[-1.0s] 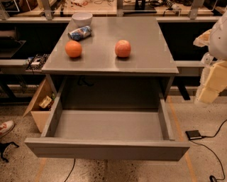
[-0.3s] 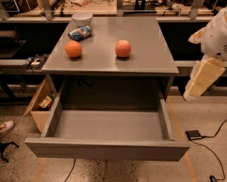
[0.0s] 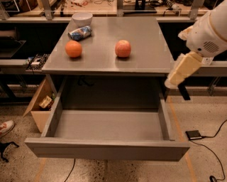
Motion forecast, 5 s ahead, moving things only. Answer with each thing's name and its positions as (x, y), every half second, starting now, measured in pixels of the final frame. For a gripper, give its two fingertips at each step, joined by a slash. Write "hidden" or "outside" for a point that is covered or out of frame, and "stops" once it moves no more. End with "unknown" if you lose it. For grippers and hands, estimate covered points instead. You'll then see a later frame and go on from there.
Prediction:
red apple: (123, 49) (123, 49) (123, 49) (123, 49) (123, 49) (101, 44) (90, 43) (93, 43) stops
robot gripper: (170, 86)/(167, 83) (146, 68)/(145, 65) (127, 53)/(126, 50) (125, 54)/(125, 51) (124, 55)/(124, 53) (104, 71)/(104, 68) (103, 70)/(102, 67) (104, 67)/(103, 65) (106, 64)/(106, 61) (107, 62)/(107, 59) (109, 59)/(108, 56)

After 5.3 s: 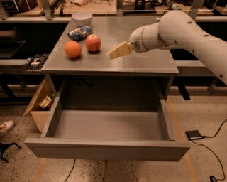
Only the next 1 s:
robot gripper: (110, 58)/(109, 55) (123, 52)/(122, 50) (136, 47)/(135, 44)

